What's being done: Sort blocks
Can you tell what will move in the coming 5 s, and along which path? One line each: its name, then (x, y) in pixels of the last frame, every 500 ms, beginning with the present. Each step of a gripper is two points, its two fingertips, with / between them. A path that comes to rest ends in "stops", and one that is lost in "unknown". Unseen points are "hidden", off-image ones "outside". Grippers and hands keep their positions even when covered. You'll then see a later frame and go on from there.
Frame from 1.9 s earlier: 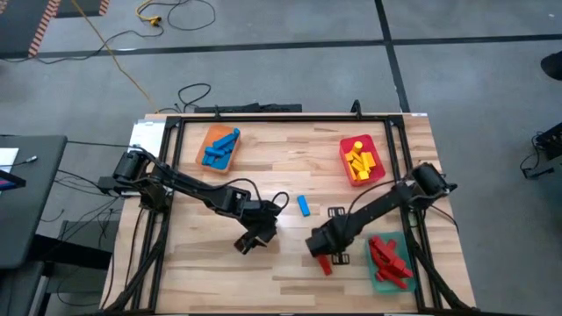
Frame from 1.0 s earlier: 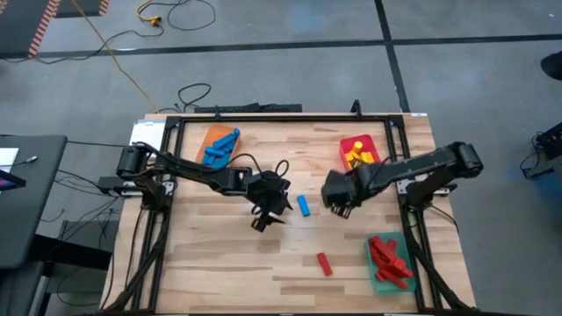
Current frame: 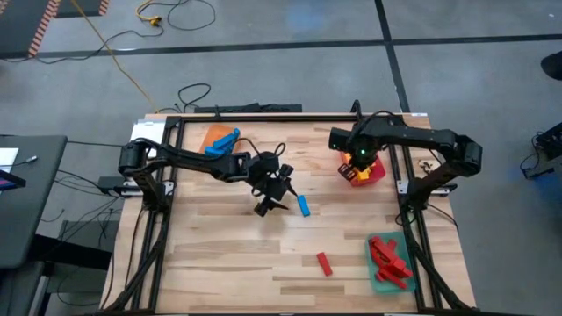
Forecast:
blue block: (303, 205) (303, 205) (303, 205) (303, 205) hidden (290, 205) (289, 205) (289, 207) (289, 206) (284, 203) (284, 203)
robot's left gripper: (297, 198)/(289, 210) (296, 203)/(288, 214) (300, 200)/(292, 210) (296, 196)/(290, 207) (281, 195)/(275, 206) (282, 193)/(276, 203) (286, 185)/(282, 197) (290, 188)/(286, 200) (288, 183)/(286, 195) (288, 180)/(286, 192) (280, 193)/(279, 205)
robot's right gripper: (363, 168)/(365, 165) (361, 168)/(367, 162) (348, 179)/(358, 170) (306, 198)/(314, 189) (300, 200)/(308, 191) (289, 206)/(295, 197) (301, 210)/(308, 201) (287, 214)/(292, 204) (295, 214)/(302, 205) (284, 221)/(290, 211) (302, 217)/(308, 206)

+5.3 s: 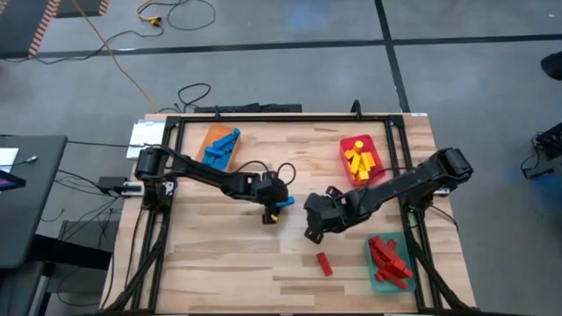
blue block: (284, 203) (284, 202) hidden hidden (217, 150) (215, 152) (215, 152) (214, 152) (214, 152) hidden (214, 152)
robot's left gripper: (283, 194)/(283, 207) (281, 195)/(281, 205) (272, 193)/(272, 199) (234, 143)/(236, 149) (210, 138)/(213, 143) (211, 143)/(214, 149) (210, 141)/(216, 151) (215, 141)/(222, 153) (224, 140)/(230, 153) (248, 159)/(250, 175) (263, 186)/(261, 203)
robot's right gripper: (306, 218)/(313, 207) (309, 222)/(316, 210) (312, 228)/(317, 216) (314, 234)/(319, 222) (316, 246)/(321, 233) (320, 264)/(325, 253) (319, 271)/(326, 260) (321, 267)/(328, 256) (323, 264)/(330, 255) (322, 252)/(325, 248) (330, 206)/(333, 202)

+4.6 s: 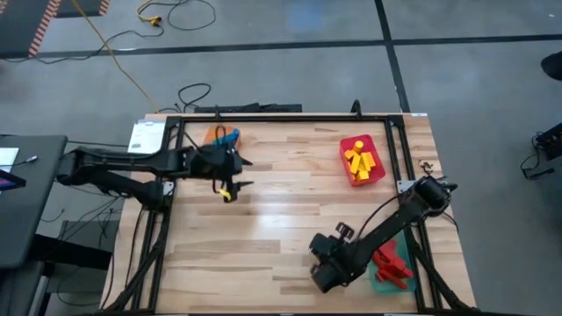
robot's left gripper: (253, 164)/(254, 180) (265, 191)/(263, 207) (268, 205)/(264, 221) (267, 208)/(262, 224) (267, 208)/(263, 224) (270, 208)/(265, 224) (270, 208)/(266, 224) (269, 209)/(265, 225) (266, 208)/(262, 224) (256, 190)/(253, 208) (229, 176)/(227, 195)
robot's right gripper: (322, 246)/(324, 241) (333, 197)/(337, 193) (348, 162)/(352, 158) (351, 176)/(355, 172) (366, 219)/(370, 215) (381, 251)/(386, 247) (378, 267)/(383, 264) (383, 265)/(387, 262) (378, 264)/(389, 257) (354, 245)/(367, 231) (346, 211)/(356, 192)

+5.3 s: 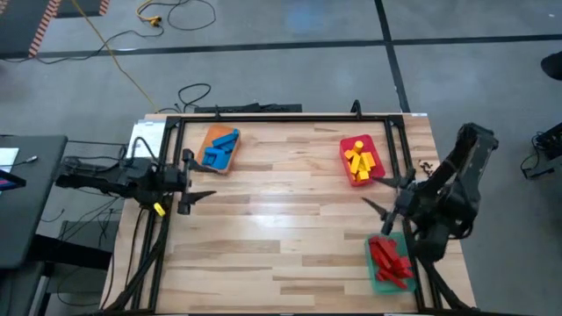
robot's left gripper: (218, 172)/(217, 191) (215, 174)/(213, 192) (219, 177)/(218, 195) (219, 175)/(218, 193) (220, 177)/(219, 194) (222, 178)/(222, 195) (223, 179)/(223, 196) (224, 181)/(224, 198) (226, 187)/(225, 203) stops
robot's right gripper: (361, 197)/(370, 177) (370, 189)/(377, 171) (368, 194)/(375, 177) (353, 245)/(351, 227) (344, 240)/(337, 217) (357, 219)/(353, 198) (359, 208)/(357, 188) (355, 210)/(353, 190) (352, 214)/(349, 195) stops

